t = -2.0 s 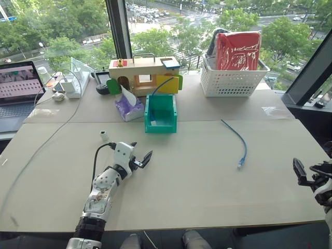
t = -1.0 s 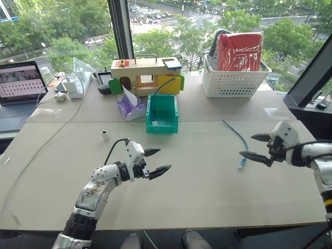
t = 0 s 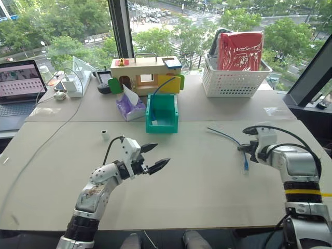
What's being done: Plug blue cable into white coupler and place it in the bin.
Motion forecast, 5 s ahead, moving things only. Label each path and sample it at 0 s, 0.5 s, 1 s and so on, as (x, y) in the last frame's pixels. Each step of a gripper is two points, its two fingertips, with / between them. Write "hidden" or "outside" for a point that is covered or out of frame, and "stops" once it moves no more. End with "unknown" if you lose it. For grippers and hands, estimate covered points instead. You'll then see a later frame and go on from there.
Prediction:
blue network cable: (234, 145) (239, 150) (252, 157) (265, 163) (269, 164) (271, 165) (274, 166) (264, 162) (240, 154) (213, 161) (203, 164)
small white coupler: (104, 135) (104, 135) (104, 135) (104, 135) (106, 135) (109, 134) (111, 134) (111, 134) (111, 134) (114, 132) (114, 132)
left gripper: (158, 144)/(171, 158) (159, 143)/(172, 157) (160, 143)/(174, 157) (161, 143)/(175, 157) (165, 143)/(177, 158) (167, 143)/(179, 158) (169, 142)/(180, 158) (166, 142)/(178, 158) (161, 142)/(172, 158) (158, 144)/(169, 160) (164, 161)/(167, 183)
right gripper: (241, 145)/(238, 149) (243, 150)/(240, 153) (257, 154)/(253, 158) (271, 159)/(266, 162) (273, 160)/(259, 165) (266, 163)/(257, 175) (260, 166)/(255, 184) (245, 166)/(242, 174) (215, 149)/(213, 154) (187, 162)/(186, 166) (174, 161)/(174, 181)

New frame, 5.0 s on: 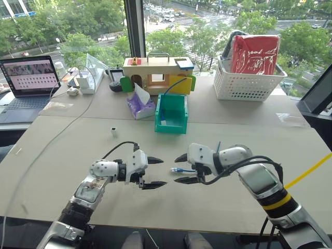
blue network cable: (203, 164) (204, 165) (206, 167) (202, 165) (201, 165) (199, 162) (204, 146) (216, 131) (224, 126) stops
left gripper: (164, 161)/(167, 183) (174, 167)/(176, 179) (183, 172)/(183, 177) (179, 168)/(179, 181) (174, 165)/(174, 179) (175, 167)/(176, 173) (183, 154)/(184, 158) (193, 143)/(194, 147) (199, 139)/(201, 144) (200, 140)/(202, 145) (195, 137)/(198, 144)
right gripper: (174, 161)/(174, 181) (192, 148)/(185, 167) (208, 138)/(196, 157) (218, 136)/(204, 154) (219, 136)/(205, 153) (212, 158)/(202, 178) (214, 170)/(204, 183) (213, 149)/(207, 156) (207, 130)/(208, 136) (201, 134)/(203, 140) (205, 136)/(206, 140)

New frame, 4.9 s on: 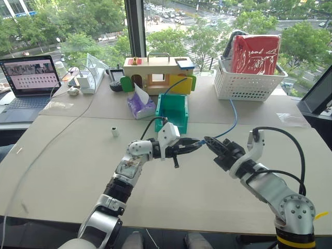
blue network cable: (225, 128) (226, 125) (224, 122) (226, 125) (227, 126) (228, 126) (229, 126) (232, 131) (229, 142) (226, 153) (222, 153)
small white coupler: (114, 132) (114, 132) (114, 132) hidden hidden (117, 132) (137, 139) (161, 153) (177, 162) (193, 171) (193, 171)
left gripper: (200, 140)/(202, 145) (175, 122)/(185, 143) (93, 110)/(112, 112) (111, 122)/(130, 123) (112, 126)/(130, 128) (115, 128)/(126, 129) (139, 136)/(145, 139) (166, 152)/(170, 157) (181, 162)/(185, 168) (197, 173)/(200, 178) (196, 173)/(200, 178)
right gripper: (204, 137)/(205, 141) (206, 133)/(207, 137) (203, 131)/(204, 135) (206, 133)/(207, 137) (206, 134)/(208, 138) (207, 134)/(208, 138) (208, 135)/(209, 139) (211, 140)/(212, 144) (208, 151)/(209, 155) (205, 161)/(206, 165) (202, 161)/(203, 165)

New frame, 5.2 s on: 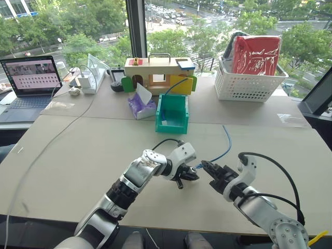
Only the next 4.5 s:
blue network cable: (221, 153) (219, 152) (215, 145) (211, 145) (212, 147) (214, 148) (211, 101) (198, 76) (182, 87) (174, 91)
small white coupler: (192, 171) (192, 171) (193, 171) (195, 172) (196, 173) (196, 173) (186, 129) (178, 106) (176, 115) (174, 119)
left gripper: (196, 173)/(199, 178) (197, 173)/(200, 178) (197, 173)/(200, 178) (199, 174)/(202, 179) (200, 175)/(203, 181) (198, 168)/(205, 179) (177, 145)/(187, 158) (157, 128)/(169, 138) (146, 121)/(160, 128) (138, 122)/(151, 129)
right gripper: (201, 161)/(202, 165) (201, 162)/(202, 166) (199, 160)/(200, 164) (198, 162)/(199, 166) (198, 163)/(200, 167) (201, 161)/(202, 165) (195, 116)/(196, 120) (195, 87)/(197, 92) (205, 88)/(208, 95) (240, 93)/(227, 98)

